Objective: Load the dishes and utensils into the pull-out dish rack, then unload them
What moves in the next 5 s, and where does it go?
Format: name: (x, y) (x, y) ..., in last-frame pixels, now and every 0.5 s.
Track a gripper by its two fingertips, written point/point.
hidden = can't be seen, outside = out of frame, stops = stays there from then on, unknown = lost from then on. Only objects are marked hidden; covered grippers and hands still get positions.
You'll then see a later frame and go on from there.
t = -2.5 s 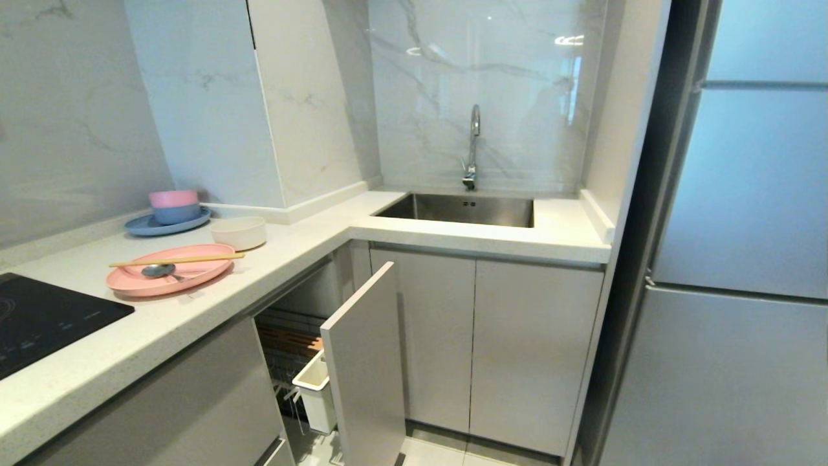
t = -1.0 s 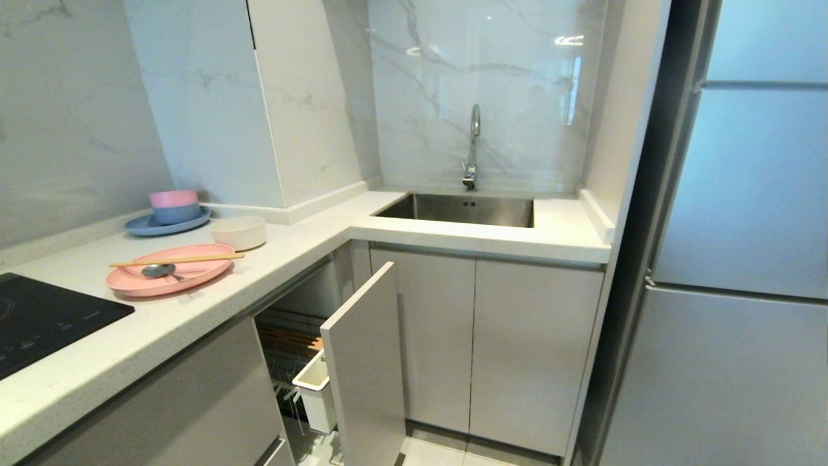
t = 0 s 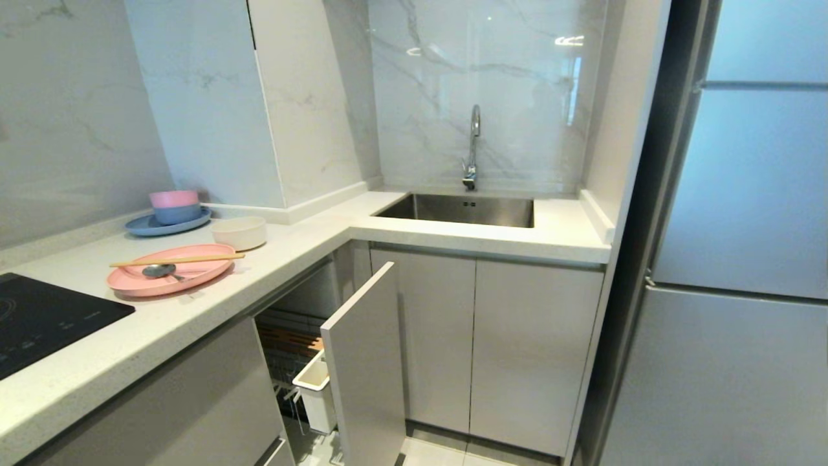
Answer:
pull-out dish rack drawer: (308, 371) (308, 371) (308, 371) (308, 371) (308, 371) (308, 371) (308, 371) (314, 372) (329, 376) (342, 379) (358, 382)
robot's left gripper: outside outside (237, 153)/(238, 153) (310, 244)/(311, 244) (325, 278)/(326, 278) (327, 292)/(328, 292) (336, 304)/(337, 304) (348, 308)/(348, 308) (367, 312)/(367, 312) (386, 316)/(387, 316) (401, 316)/(402, 316)

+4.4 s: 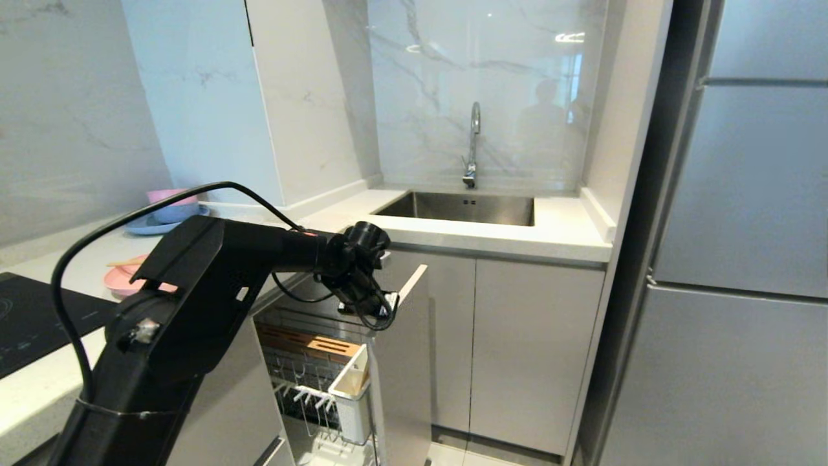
pull-out dish rack drawer: (339, 378) (355, 381) (370, 384) (382, 387) stops
robot's left gripper: (382, 315)/(383, 315) (397, 315)/(398, 315) (420, 323)/(421, 323) (438, 328)/(439, 328) (438, 328)/(439, 328) (416, 289)/(417, 289) (350, 217)/(351, 217) (169, 135)/(170, 135) outside outside outside

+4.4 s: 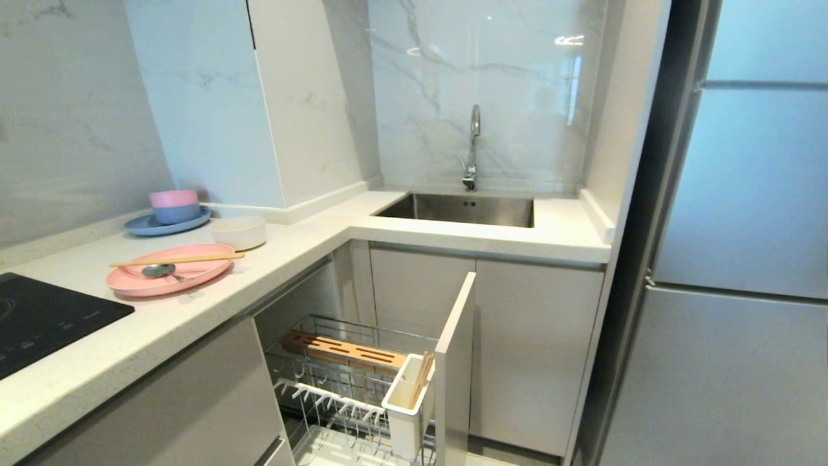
pull-out dish rack drawer: (384, 388) (384, 388) (384, 388) (384, 388) (384, 388) (380, 381) (376, 373) (370, 359) (364, 344) (359, 331) (356, 324)
white bowl: (239, 233) (239, 233) (239, 233) (239, 233) (239, 233) (225, 218) (208, 203) (179, 182) (142, 158) (102, 137) (75, 124)

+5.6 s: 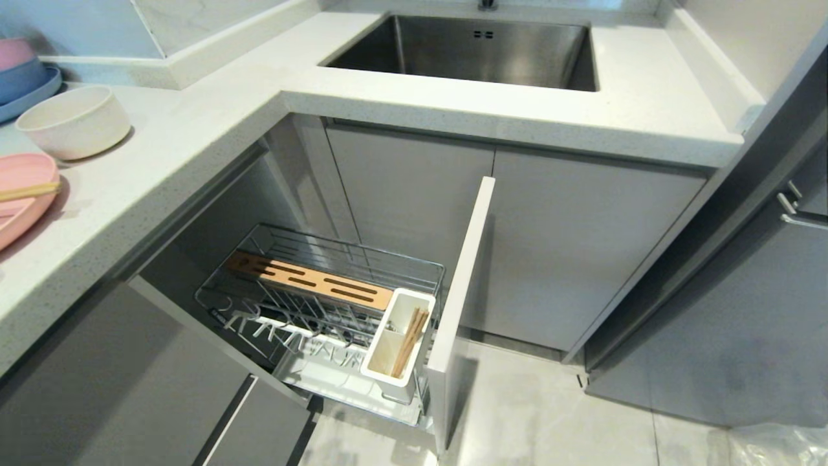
robot's left gripper: outside outside outside (69, 44)/(71, 44) (82, 69)/(84, 68) (79, 75)/(97, 71) (64, 83)/(123, 68) (60, 99)/(133, 78) (69, 113)/(144, 89) (79, 114)/(138, 95) (110, 100)/(112, 100)

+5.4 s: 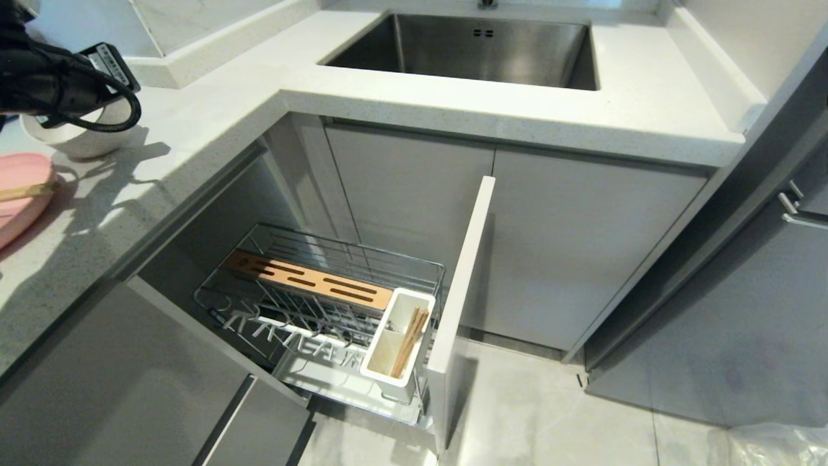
white bowl: (78, 119) (123, 79) (161, 65) (221, 131) (284, 164) (328, 186) (342, 208) (354, 228) (357, 234) (360, 240) (364, 246)
robot's left gripper: (125, 90)/(127, 90) (162, 34)/(164, 33) outside (251, 66)/(253, 63) (293, 108)/(294, 105) (327, 134)/(327, 132) (339, 168)/(339, 167) (347, 193)/(347, 191) (352, 200)/(352, 198) (357, 214)/(357, 213) (357, 215)/(357, 214)

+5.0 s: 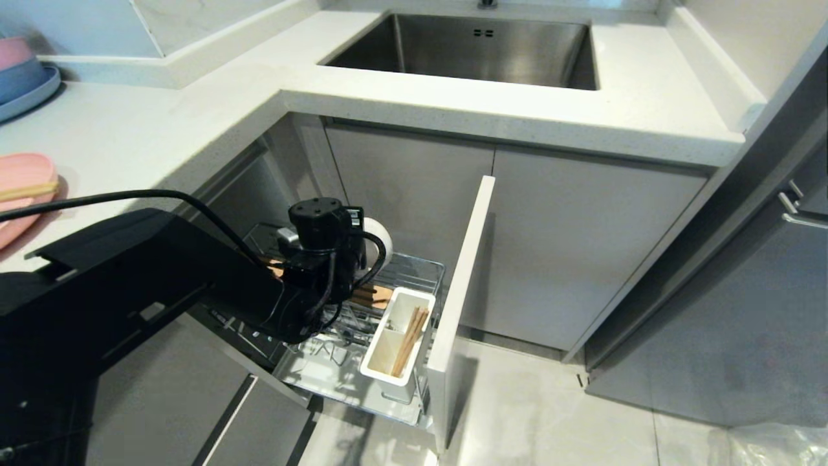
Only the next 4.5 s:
robot's left gripper: (357, 215)/(357, 214) (357, 222)/(357, 220) (355, 222)/(355, 221) (354, 236)/(354, 207) (345, 243)/(348, 197) (331, 230)/(334, 195) (325, 208)/(325, 207) (258, 107)/(259, 105) (39, 2)/(40, 1) outside

